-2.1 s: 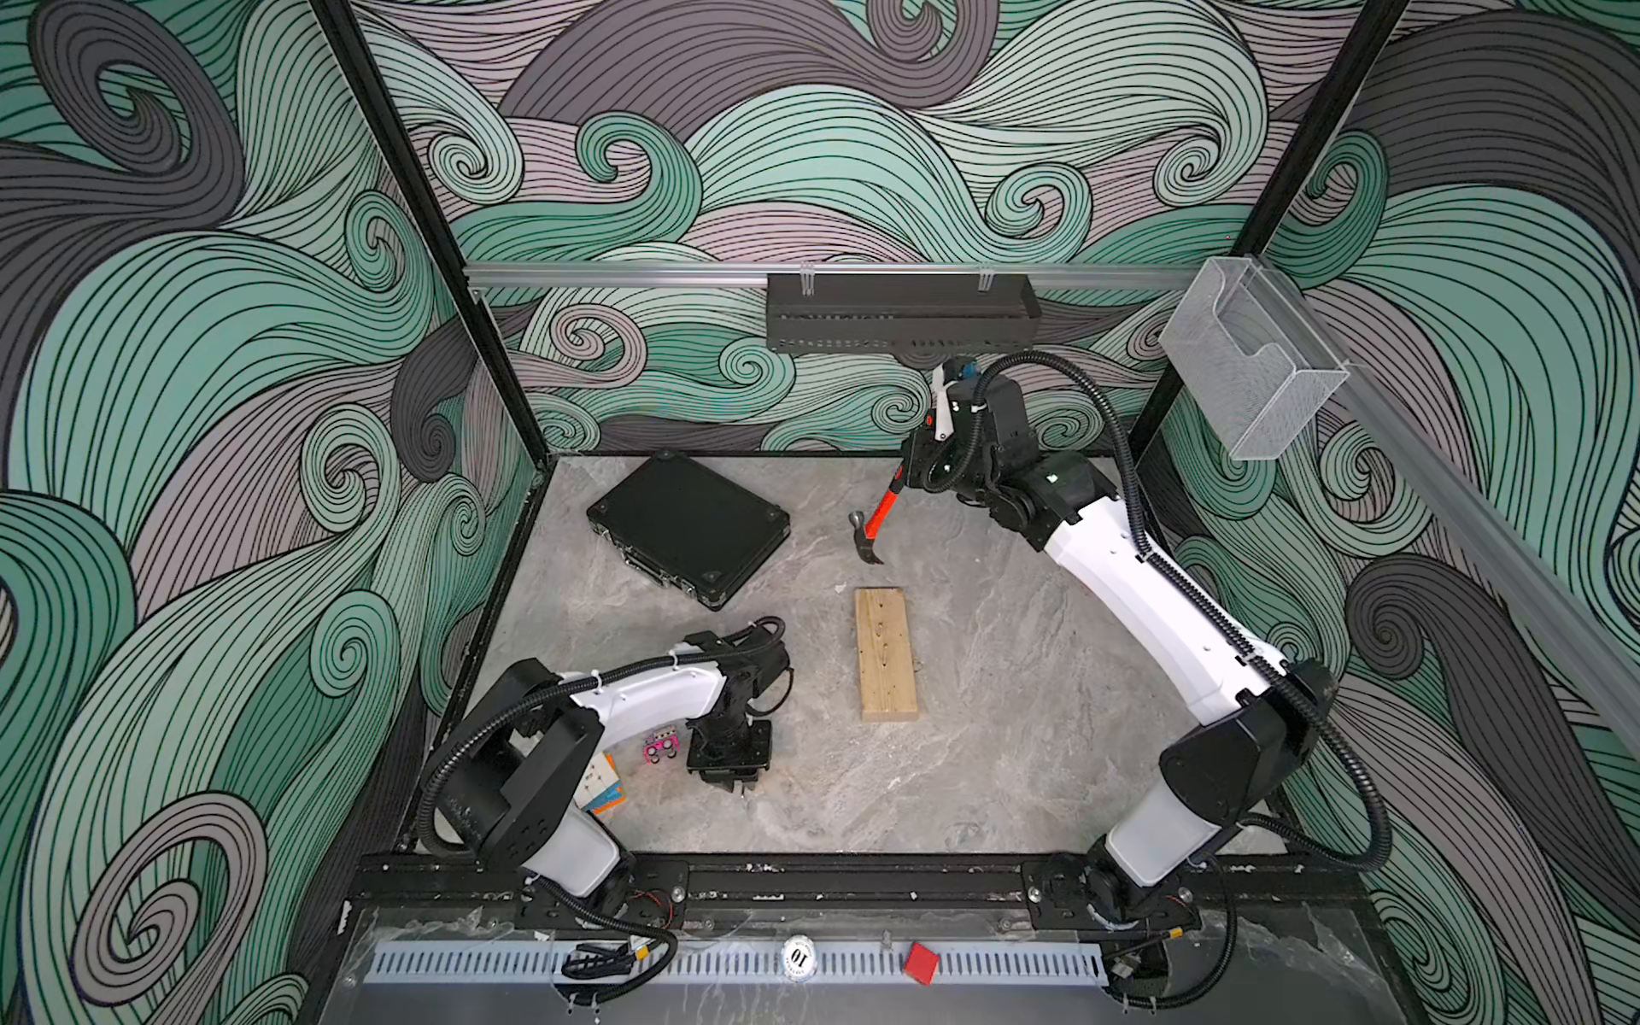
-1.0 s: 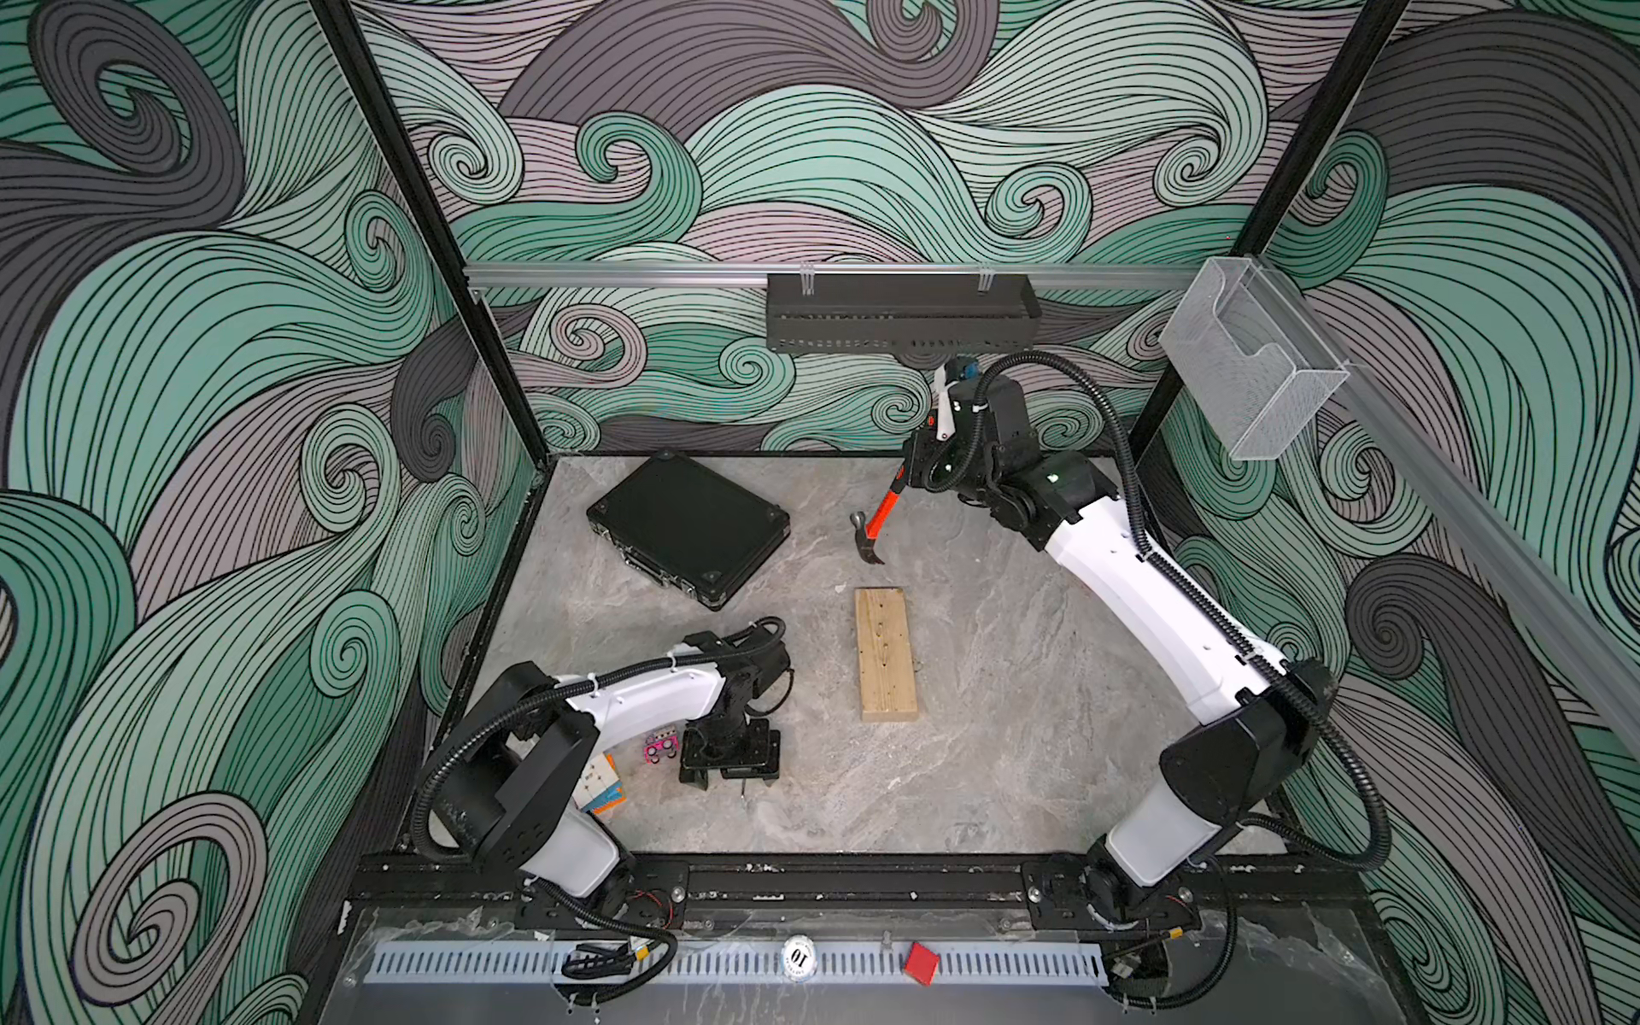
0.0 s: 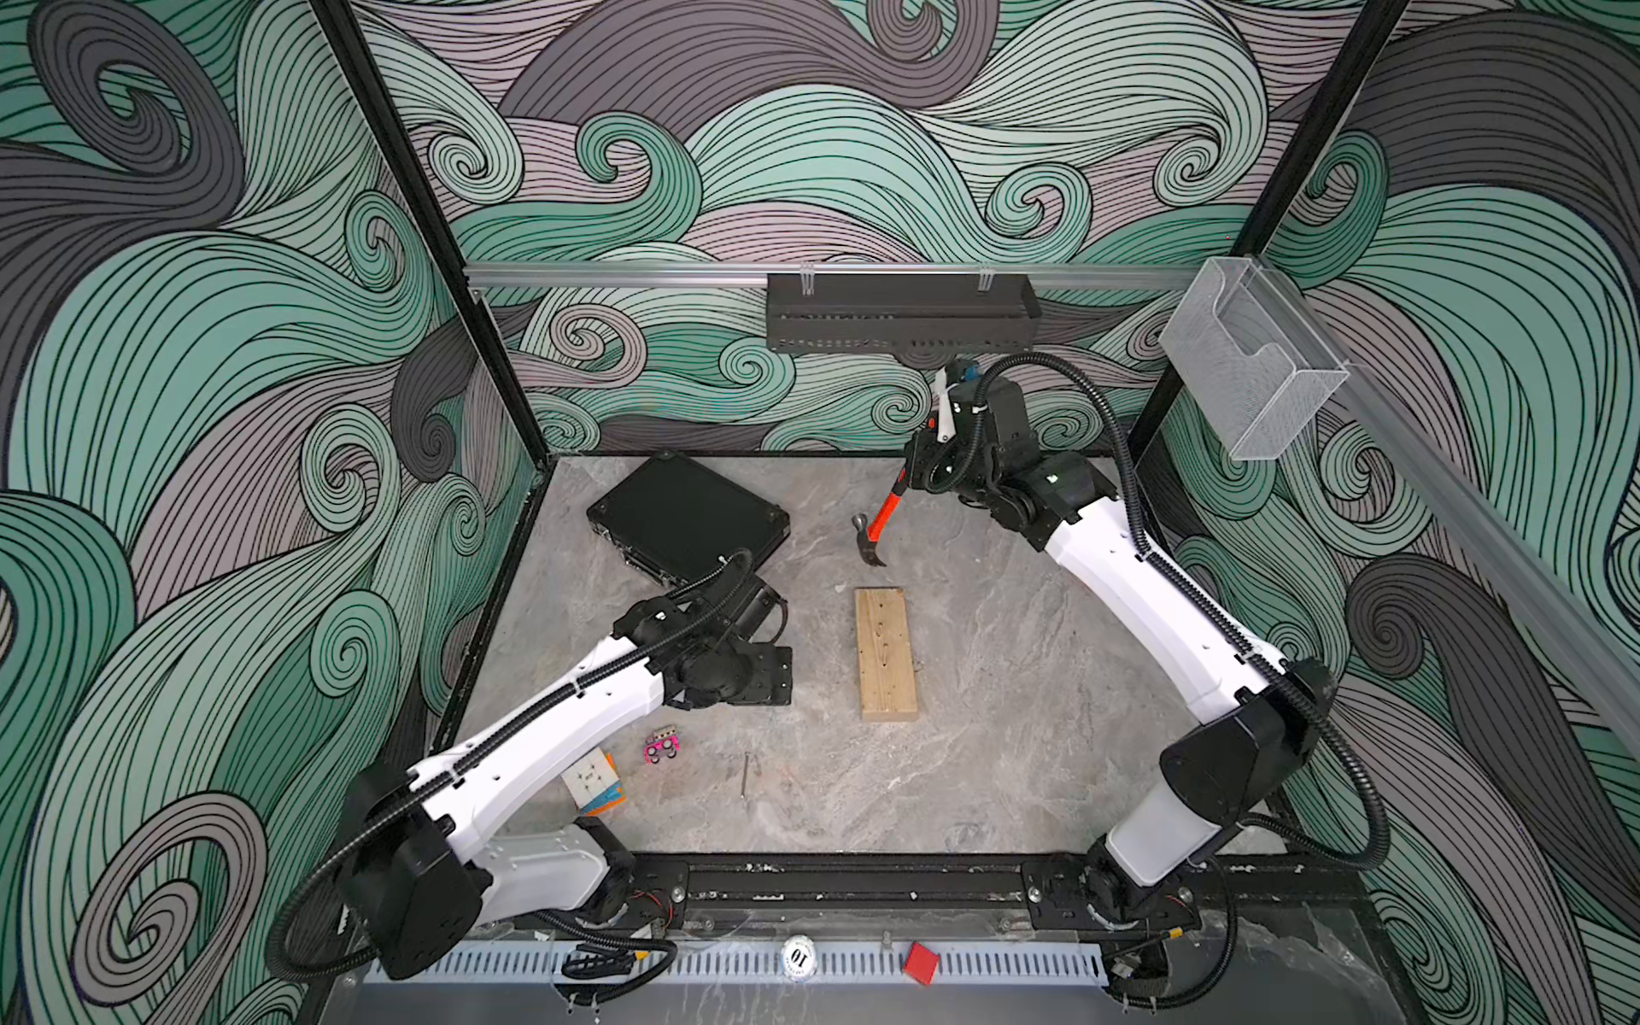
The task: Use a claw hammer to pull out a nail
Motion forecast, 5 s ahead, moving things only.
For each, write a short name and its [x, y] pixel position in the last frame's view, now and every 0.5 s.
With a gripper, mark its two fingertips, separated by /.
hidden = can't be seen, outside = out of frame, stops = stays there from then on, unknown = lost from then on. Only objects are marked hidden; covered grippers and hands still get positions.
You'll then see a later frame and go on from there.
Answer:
robot's left gripper: [727, 687]/[789, 686] [731, 628]/[793, 632] [752, 624]/[811, 631] [766, 620]/[816, 615] [796, 630]/[840, 620] [811, 643]/[850, 631] [822, 643]/[854, 632] [841, 651]/[861, 643] stops
robot's right gripper: [908, 448]/[921, 448] [911, 446]/[923, 447] [913, 447]/[926, 448] [916, 446]/[929, 447] [922, 445]/[935, 446] [922, 445]/[935, 446] [921, 445]/[934, 446] [921, 446]/[934, 447] [923, 449]/[936, 450] [921, 462]/[934, 464] [908, 481]/[920, 482]

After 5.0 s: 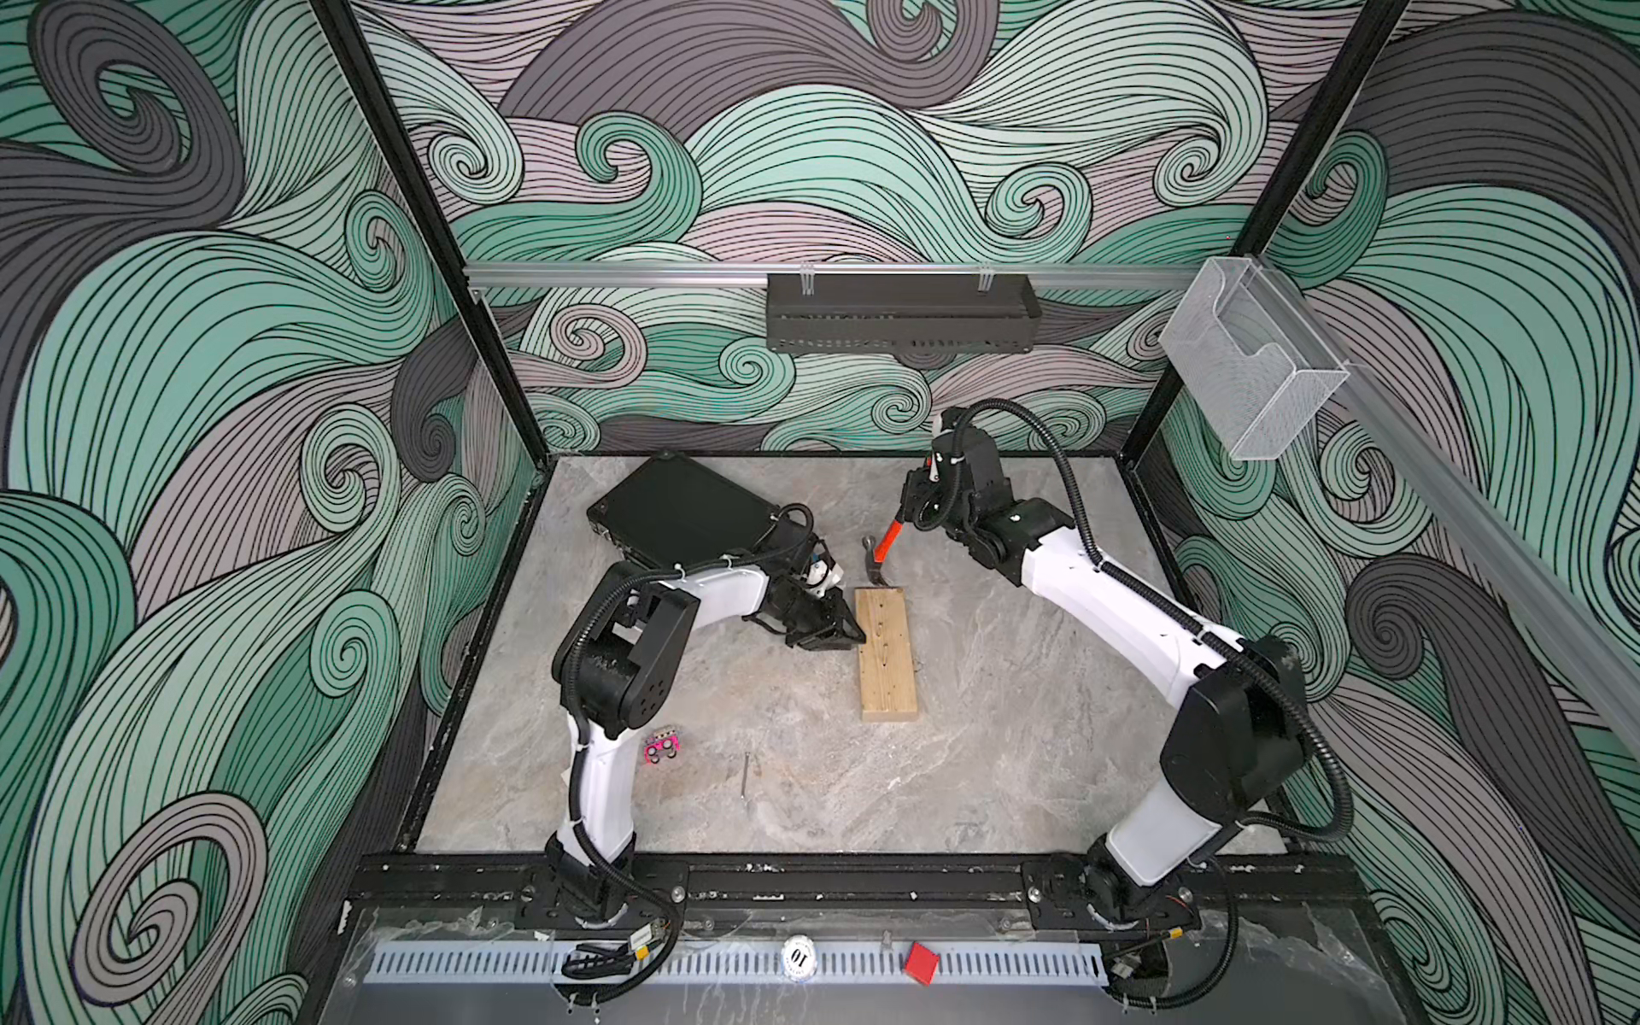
red and black claw hammer: [897, 525] [882, 537] [885, 544] [886, 554] [885, 569] [886, 577] [887, 584] [887, 588] [887, 584] [881, 571] [884, 563]
robot's right gripper: [908, 481]/[920, 482] [889, 492]/[901, 493] [895, 500]/[908, 500] [892, 510]/[905, 509] [894, 529]/[907, 529] [898, 534]/[911, 534] [900, 538]/[914, 538] [904, 539]/[917, 540] [900, 536]/[914, 537] [892, 523]/[905, 524] [885, 518]/[899, 518]

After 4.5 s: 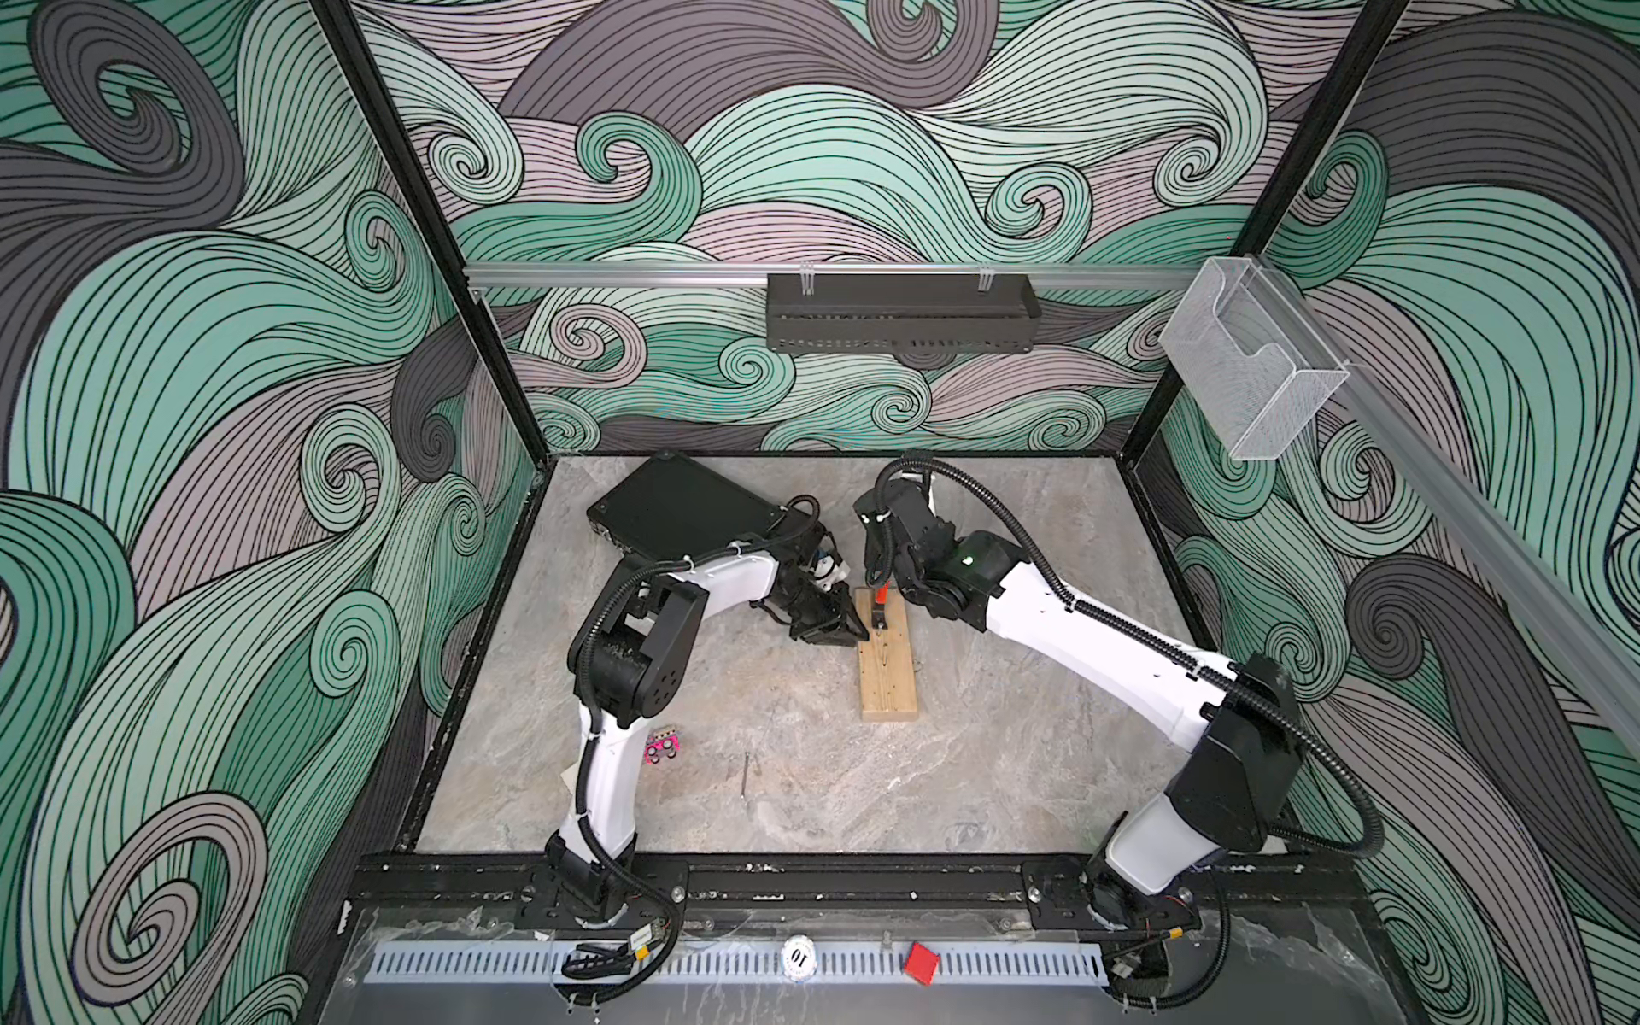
red and black claw hammer: [881, 571] [884, 563] [887, 555] [886, 550] [885, 545] [884, 540] [884, 536] [885, 531] [887, 524] stops
thin metal nail: [879, 615] [879, 615] [879, 615] [881, 611] [881, 606] [881, 601] [881, 597] [883, 592] [885, 586] [888, 583] [893, 574]
robot's right gripper: [892, 523]/[905, 524] [885, 518]/[899, 518] [888, 514]/[902, 514] [884, 506]/[897, 505] [881, 497]/[893, 496] [881, 495]/[894, 494] [882, 493]/[895, 492] [881, 480]/[894, 478] [884, 476]/[897, 474] [886, 471]/[899, 470] [891, 462]/[903, 461]

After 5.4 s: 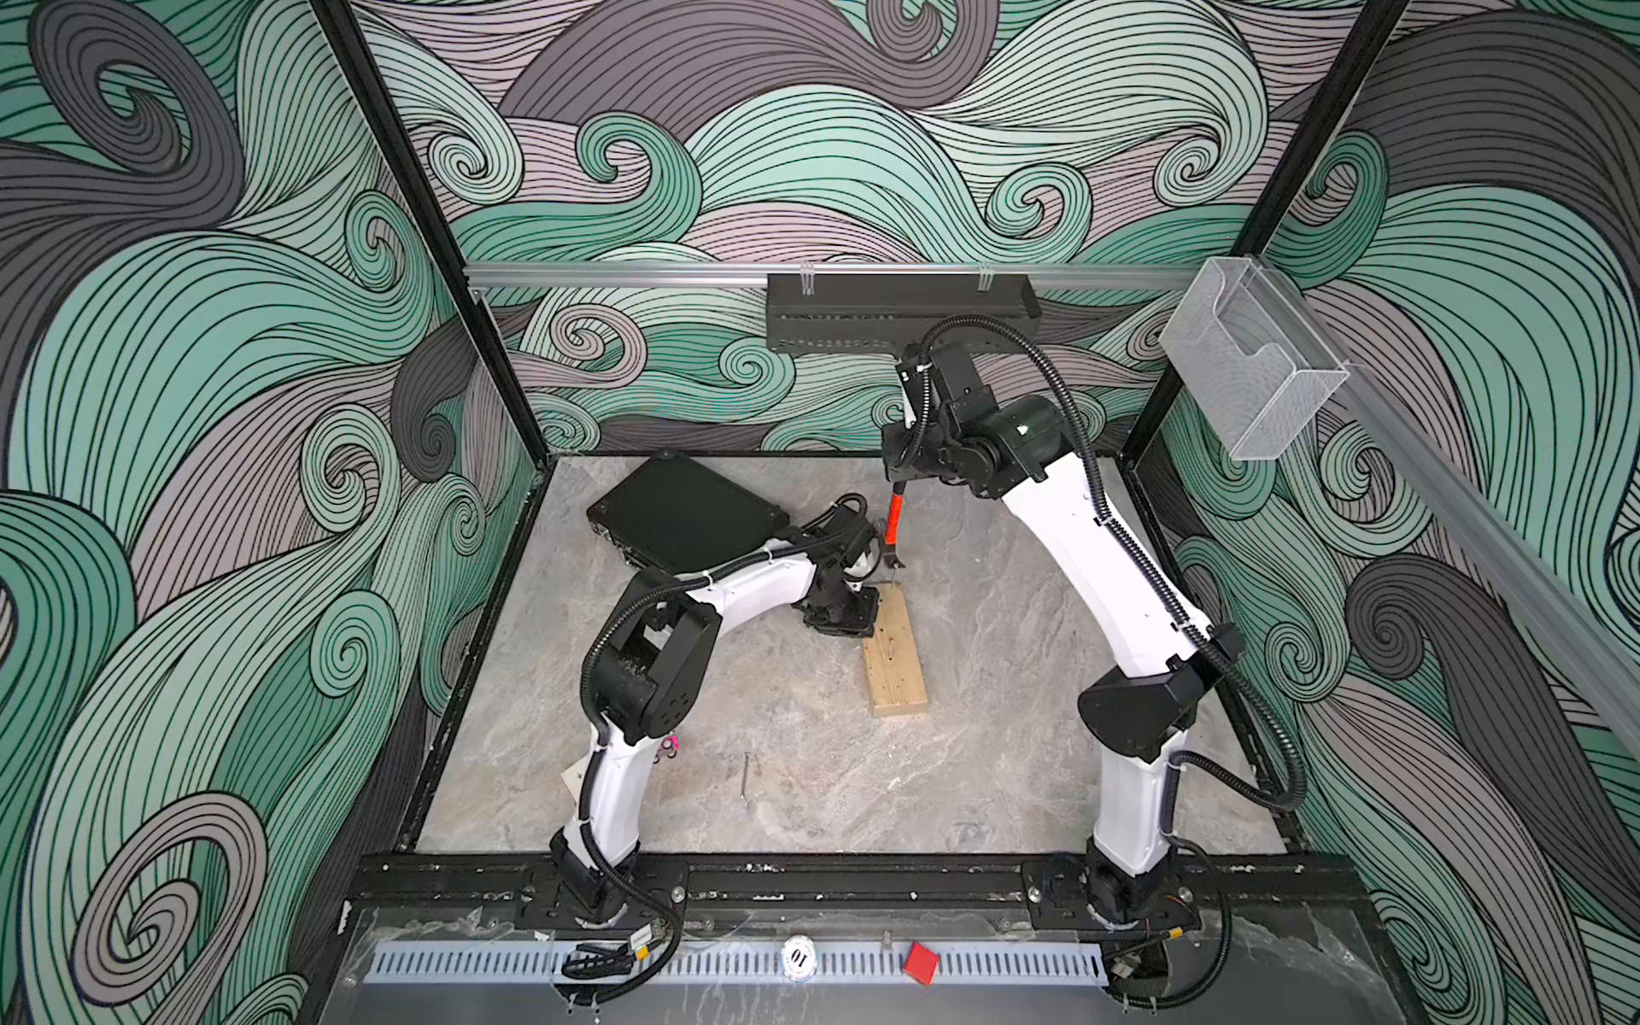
red and black claw hammer: [897, 505] [894, 502] [892, 502] [891, 502] [889, 502] [881, 505] [853, 507] stops
thin metal nail: [899, 564] [899, 561] [899, 561] [896, 561] [894, 561] [887, 564] [858, 577] stops
robot's left gripper: [850, 643]/[863, 644] [850, 642]/[863, 644] [848, 637]/[862, 639] [808, 657]/[831, 660] [806, 637]/[837, 642] [809, 602]/[861, 611] [824, 596]/[872, 605] [841, 585]/[871, 593] [848, 587]/[866, 592] stops
robot's right gripper: [896, 449]/[909, 447] [893, 447]/[907, 445] [890, 448]/[904, 446] [889, 447]/[903, 445] [888, 447]/[902, 444] [880, 450]/[894, 447] [856, 454]/[869, 452] stops

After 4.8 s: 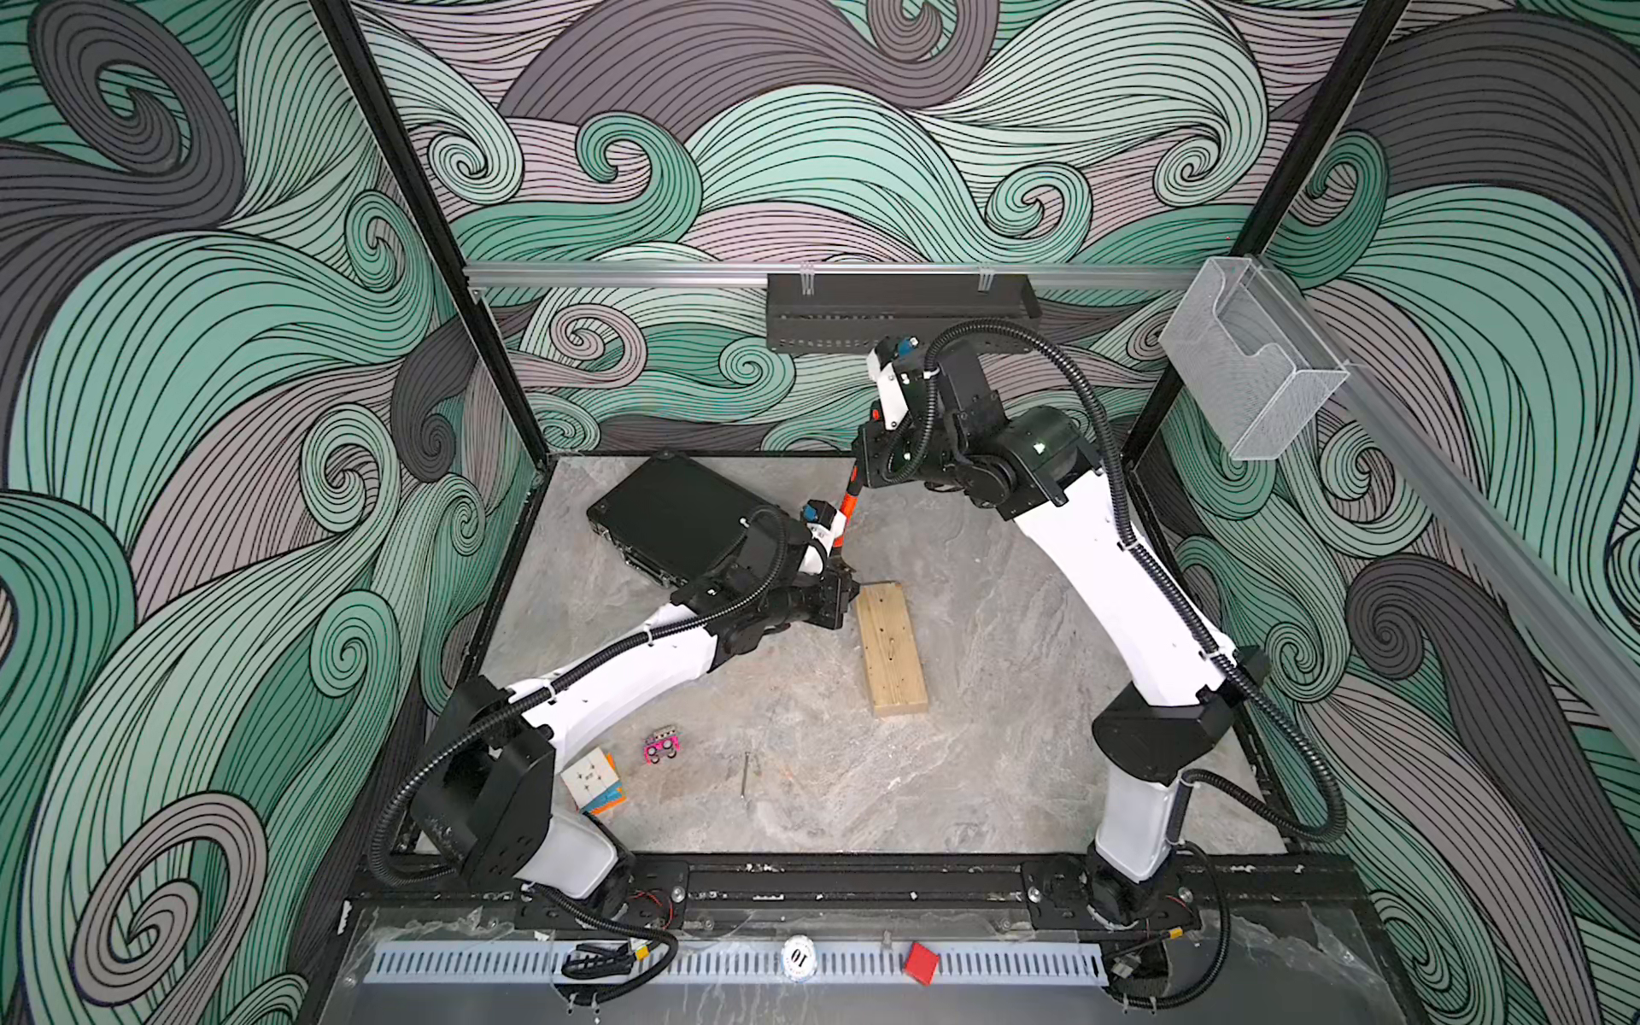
thin metal nail: [853, 582] [853, 579] [853, 575] [829, 610] [791, 664] [768, 706] [760, 737] [761, 757] [761, 764] stops
robot's left gripper: [855, 588]/[856, 588] [861, 584]/[863, 584] [862, 565]/[863, 566] [835, 595]/[836, 595] [789, 659]/[791, 659] [758, 711]/[759, 712] [745, 739]/[746, 739] [744, 757]/[745, 757] [743, 766]/[745, 766] stops
robot's right gripper: [856, 447]/[870, 445] [857, 445]/[871, 443] [859, 445]/[872, 443] [864, 457]/[877, 455] [882, 455]/[896, 453] stops

